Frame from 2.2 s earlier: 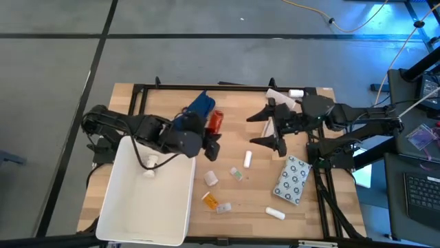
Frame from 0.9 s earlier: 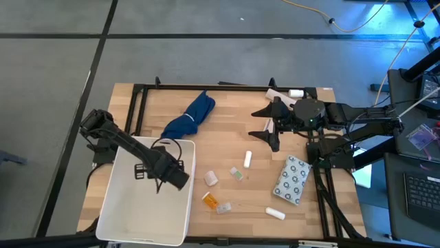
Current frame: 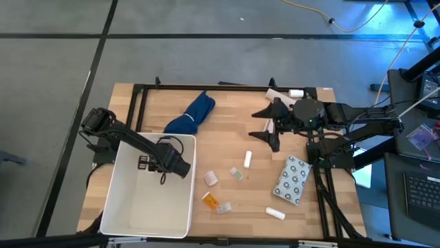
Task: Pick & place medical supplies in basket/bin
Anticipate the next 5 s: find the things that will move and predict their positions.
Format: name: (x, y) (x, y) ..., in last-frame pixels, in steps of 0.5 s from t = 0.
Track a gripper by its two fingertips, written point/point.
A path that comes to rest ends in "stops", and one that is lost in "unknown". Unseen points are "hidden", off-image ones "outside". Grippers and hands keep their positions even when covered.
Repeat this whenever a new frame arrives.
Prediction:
small clear vial with green label: (236, 174) (236, 174) (236, 174) (236, 174) (236, 174) (236, 174) (228, 186) (224, 188) (227, 183) stops
translucent plastic vial: (223, 208) (223, 208) (223, 208) (223, 208) (223, 208) (223, 208) (226, 213) (235, 234) stops
orange pill bottle: (210, 200) (210, 200) (210, 200) (210, 200) (210, 200) (210, 200) (209, 201) (200, 218) (198, 237) stops
robot's left gripper: (156, 167)/(161, 168) (154, 168)/(162, 169) (160, 167)/(168, 167) (178, 147)/(185, 147) (183, 125)/(189, 127) stops
robot's right gripper: (248, 133)/(251, 116) (246, 137)/(250, 120) (251, 141)/(261, 130) (240, 163)/(246, 150) (238, 177)/(241, 163) (237, 180)/(239, 169) (237, 177)/(237, 172) (236, 175)/(237, 172) (236, 174)/(237, 171) (236, 174)/(237, 171) (240, 170)/(242, 164)

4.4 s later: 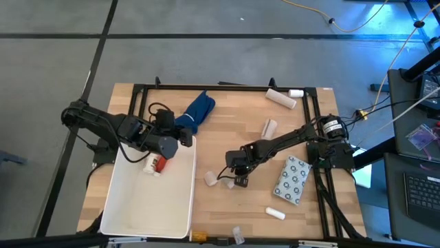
small clear vial with green label: (228, 183) (227, 183) (227, 183) (227, 183) hidden hidden hidden (232, 133) (236, 117) (227, 125) (224, 125)
robot's left gripper: (185, 125)/(192, 127) (185, 125)/(192, 127) (185, 126)/(192, 127) (185, 126)/(192, 128) (185, 126)/(192, 128) (186, 127)/(193, 130) (187, 129)/(194, 131) (203, 125)/(208, 130) (215, 120)/(219, 127) (219, 120)/(222, 129) (220, 122)/(223, 131)
robot's right gripper: (236, 174)/(237, 171) (239, 170)/(240, 166) (230, 172)/(233, 161) (225, 178)/(229, 167) (224, 187)/(226, 174) (226, 189)/(228, 177) (229, 185)/(230, 179) (230, 155)/(232, 149) (234, 124)/(233, 116) (225, 131)/(224, 123) (223, 132)/(221, 124)

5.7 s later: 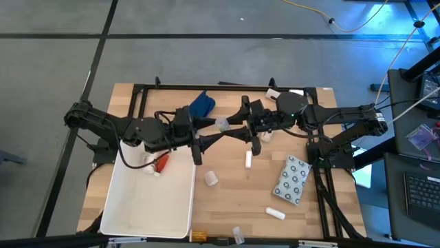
white plastic bin: (152, 185) (152, 185) (152, 185) (152, 185) (152, 185) (152, 185) (152, 185) (157, 183) (162, 181) stops
robot's left gripper: (219, 121)/(224, 133) (220, 117)/(224, 129) (222, 116)/(227, 128) (223, 117)/(226, 126) (217, 120)/(221, 127) (179, 154)/(185, 156) (165, 160)/(173, 161) (165, 161)/(172, 162) (168, 161)/(175, 163) stops
robot's right gripper: (221, 132)/(220, 124) (218, 135)/(217, 127) (218, 134)/(216, 126) (218, 138)/(216, 127) (225, 152)/(222, 134) (236, 150)/(237, 134) (233, 148)/(233, 132) stops

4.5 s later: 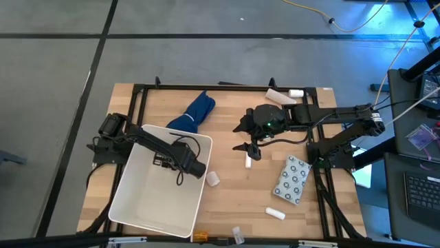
small clear vial with green label: hidden hidden (168, 187) (167, 187) (166, 186) (163, 185) (160, 184) stops
robot's left gripper: (169, 162)/(177, 164) (169, 162)/(178, 163) (169, 150)/(179, 152) (197, 140)/(205, 143) (211, 139)/(218, 144) (228, 147)/(231, 156) (229, 148)/(232, 157) (228, 158)/(230, 167) (226, 162)/(227, 172) stops
robot's right gripper: (233, 149)/(233, 132) (233, 148)/(233, 132) (233, 148)/(233, 132) (235, 152)/(236, 136) (241, 157)/(242, 141) (244, 169)/(244, 152) (245, 182)/(250, 168) (239, 223)/(246, 210) (234, 240)/(243, 228) (234, 240)/(244, 230) (235, 237)/(243, 229)

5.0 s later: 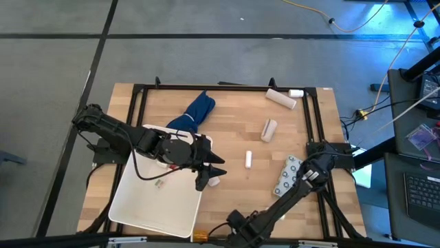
translucent plastic vial: hidden hidden hidden (255, 175) (245, 168) (231, 160) (225, 154) (223, 148) (215, 146) (195, 155) hidden
robot's left gripper: (225, 163)/(226, 172) (225, 162)/(227, 172) (229, 161)/(230, 170) (235, 154)/(233, 166) (235, 155)/(233, 168) (234, 158)/(230, 172) (234, 157)/(231, 168) (234, 154)/(232, 164) (216, 147)/(218, 154) (188, 163)/(194, 165) (183, 161)/(190, 162)
robot's right gripper: (235, 237)/(243, 229) (238, 232)/(242, 227) (247, 218)/(251, 213) (250, 187)/(254, 180) (235, 171)/(238, 161) (223, 161)/(226, 151) (222, 163)/(225, 152) (226, 168)/(230, 147) (260, 156)/(267, 135) (263, 142)/(271, 121) (253, 139)/(262, 119)

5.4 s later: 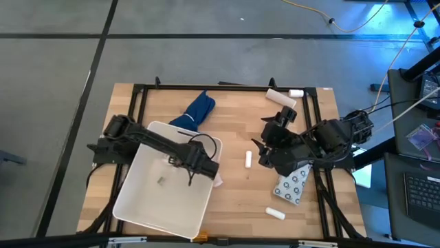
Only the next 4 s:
red bottle with white cap: hidden hidden hidden hidden (205, 168) (204, 169) (202, 167) (198, 163) (195, 161)
white plastic bin: (169, 180) (172, 180) (175, 180) (177, 180) (177, 180) (177, 180) (174, 177) (169, 172) (166, 168)
small clear vial with green label: (162, 180) (168, 182) (174, 184) (178, 185) (173, 183) (170, 182) (165, 178) (159, 174) (155, 170)
white pill bottle: (170, 156) hidden hidden hidden hidden (193, 161) (190, 158) (186, 154) (182, 150)
short pale gauze roll: (216, 180) (221, 183) (225, 185) (229, 187) stops
robot's left gripper: (189, 162)/(195, 164) (187, 161)/(193, 163) (188, 159)/(194, 161) (185, 159)/(194, 163) (172, 153)/(181, 157) (171, 142)/(181, 144) (166, 140)/(176, 142) (158, 132)/(168, 133) (150, 122)/(160, 121)
robot's right gripper: (252, 139)/(261, 120) (252, 140)/(261, 121) (252, 140)/(261, 121) (252, 141)/(261, 121) (252, 141)/(261, 122) (252, 146)/(261, 127) (251, 148)/(260, 129) (248, 150)/(257, 132) (248, 154)/(256, 135)

